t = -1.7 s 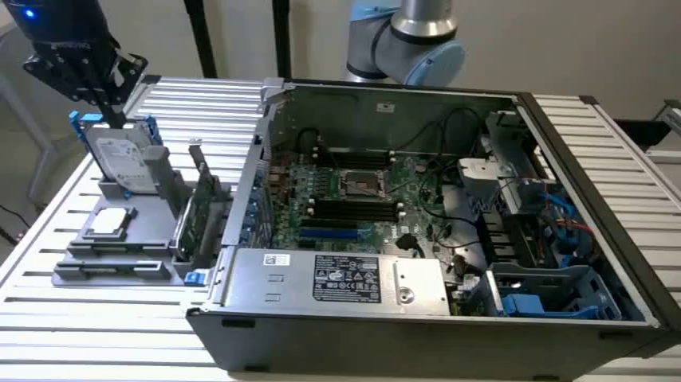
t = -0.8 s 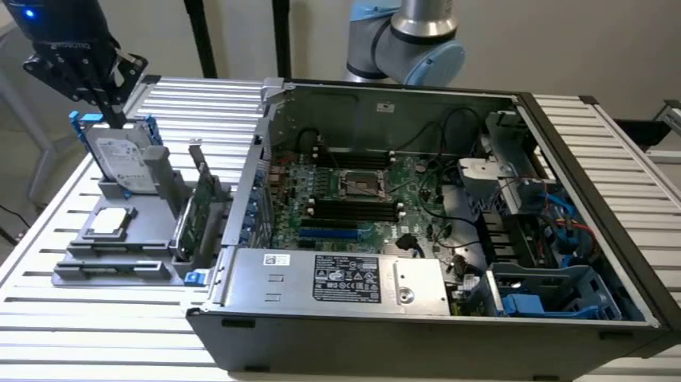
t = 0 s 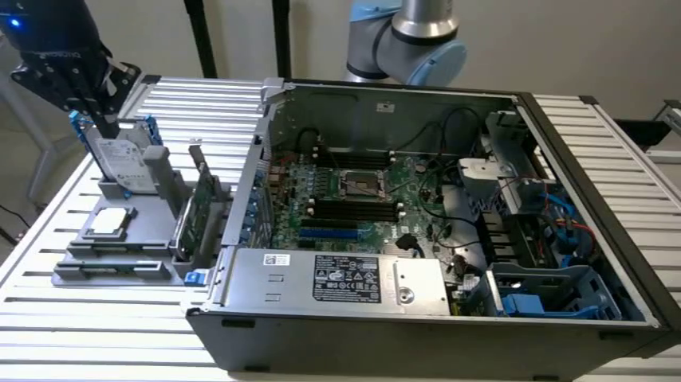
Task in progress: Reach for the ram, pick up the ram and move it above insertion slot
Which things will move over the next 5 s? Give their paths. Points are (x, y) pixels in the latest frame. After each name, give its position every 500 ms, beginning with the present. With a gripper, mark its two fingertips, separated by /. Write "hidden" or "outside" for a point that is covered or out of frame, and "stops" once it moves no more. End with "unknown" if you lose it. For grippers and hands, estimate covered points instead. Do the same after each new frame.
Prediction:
black robot gripper: (107, 137)/(114, 136) (99, 149)/(106, 148) (90, 161)/(98, 159) (85, 168)/(93, 165) (80, 174)/(88, 172) (75, 181)/(83, 178) stops

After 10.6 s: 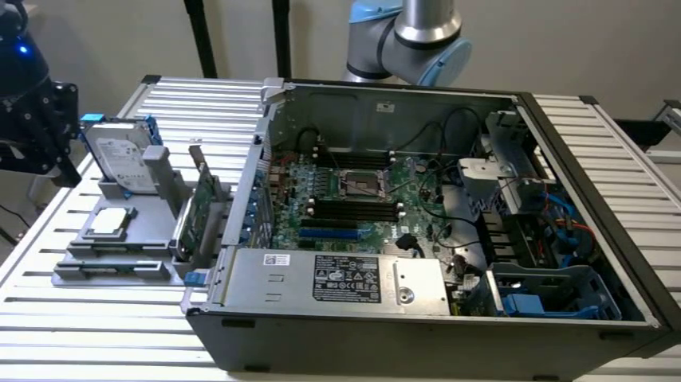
black robot gripper: (69, 187)/(76, 183) (69, 187)/(75, 183) (68, 188)/(75, 183) (67, 190)/(75, 181) (66, 195)/(75, 181) (67, 202)/(77, 184) (69, 208)/(80, 189) (72, 213)/(83, 195) (74, 218)/(85, 199) (77, 223)/(87, 204) (79, 228)/(89, 209)

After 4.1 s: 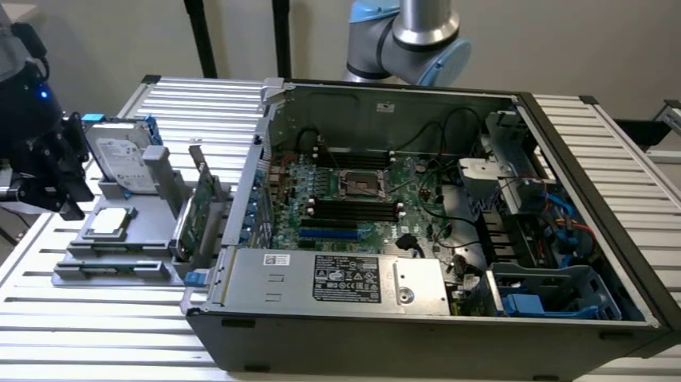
black robot gripper: (75, 219)/(85, 199) (77, 224)/(88, 205) (80, 229)/(90, 210) (82, 235)/(92, 215) (85, 240)/(95, 221) (88, 246)/(97, 227) (90, 253)/(100, 234) (92, 259)/(102, 240) (95, 264)/(105, 245) (99, 268)/(107, 249) (103, 272)/(111, 252)

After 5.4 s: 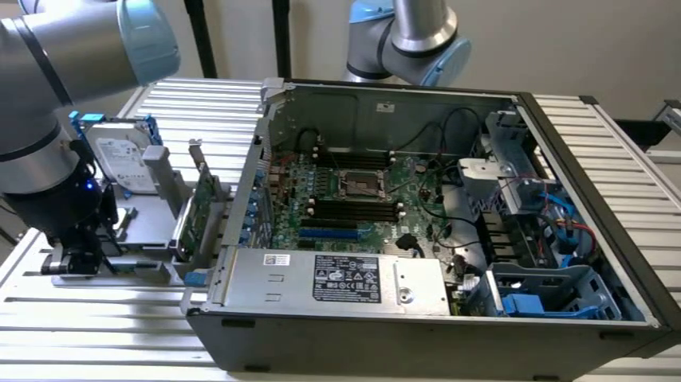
green RAM stick: (111, 268) (111, 268) (111, 268) (111, 268) (111, 268) (111, 268) (109, 266) (107, 263) (105, 259) (103, 255) (98, 249)
black robot gripper: (106, 274)/(115, 255) (109, 275)/(116, 257) (110, 276)/(118, 258) (111, 276)/(118, 258) (112, 275)/(118, 261) (115, 273)/(118, 266) (114, 269)/(116, 265) (112, 266)/(114, 262) (109, 262)/(111, 258) (106, 259)/(108, 254) (101, 252)/(103, 248)

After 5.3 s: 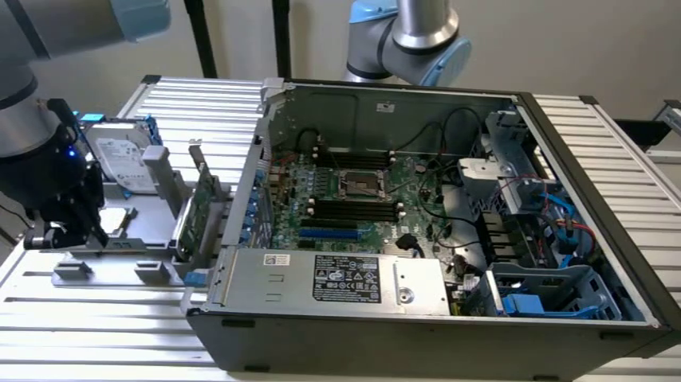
green RAM stick: (95, 244) (92, 232) (101, 222) (111, 211) (121, 197) (133, 183) (147, 171) (170, 168) (192, 164) (215, 160) (237, 157)
black robot gripper: (98, 247)/(100, 243) (96, 235)/(98, 230) (105, 224)/(107, 220) (116, 213)/(118, 209) (128, 200)/(130, 196) (141, 186)/(143, 182) (157, 174)/(159, 170) (179, 171)/(181, 166) (201, 167)/(203, 163) (223, 164)/(225, 159) (246, 160)/(247, 156)

